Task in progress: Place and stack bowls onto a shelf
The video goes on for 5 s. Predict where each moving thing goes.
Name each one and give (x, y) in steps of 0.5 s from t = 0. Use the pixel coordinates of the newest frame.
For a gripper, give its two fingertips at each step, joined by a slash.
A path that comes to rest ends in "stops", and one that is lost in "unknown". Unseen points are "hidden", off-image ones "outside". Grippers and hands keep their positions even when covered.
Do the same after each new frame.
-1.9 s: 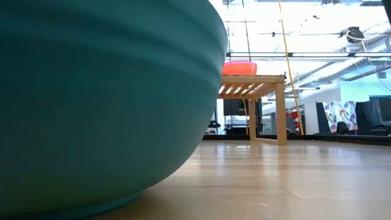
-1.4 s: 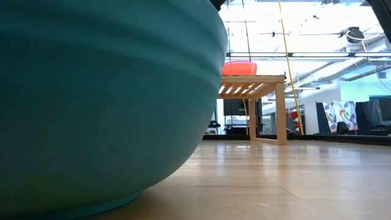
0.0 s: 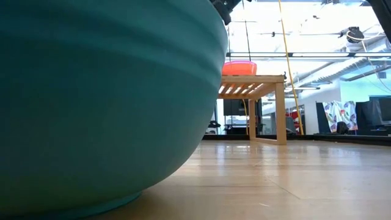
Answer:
right gripper: (189, 47)/(193, 49) (186, 45)/(195, 48) (184, 41)/(196, 45) (184, 37)/(197, 40) outside outside outside outside outside outside outside

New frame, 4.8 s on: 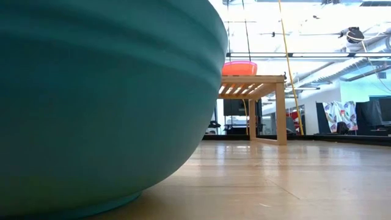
teal bowl: (86, 95) (83, 92) (92, 93) (103, 96) (110, 99) (95, 90) (90, 85) (116, 98) stops

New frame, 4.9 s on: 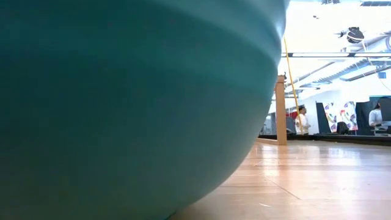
teal bowl: (116, 99) (117, 99) (134, 101) (180, 98) (187, 76) (159, 36) (123, 9) hidden hidden (152, 0) (154, 1)

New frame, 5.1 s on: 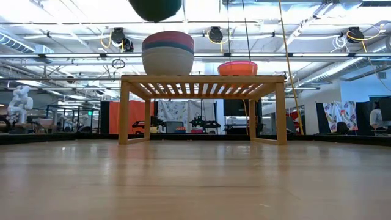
teal bowl: (155, 2) (165, 28) (170, 36) (167, 39) (166, 42) (165, 45) stops
left gripper: outside (144, 29)/(147, 28) (148, 37)/(152, 35) (145, 38)/(148, 36) (144, 40)/(148, 38) (140, 45)/(152, 40) (142, 35)/(150, 34) (136, 13)/(142, 16) outside outside outside

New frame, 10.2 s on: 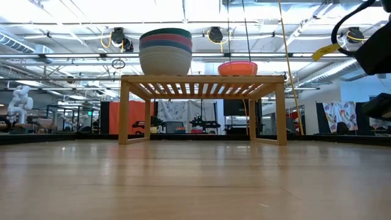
lime green bowl: hidden hidden hidden (269, 8) (242, 28) (236, 46) (241, 58) (240, 63) (241, 65) stops
right gripper: outside outside outside (276, 15)/(280, 16) (248, 33)/(251, 35) (241, 49)/(244, 51) (244, 59)/(247, 61) (241, 64)/(248, 65) (239, 57)/(252, 54) (239, 50)/(254, 42) outside

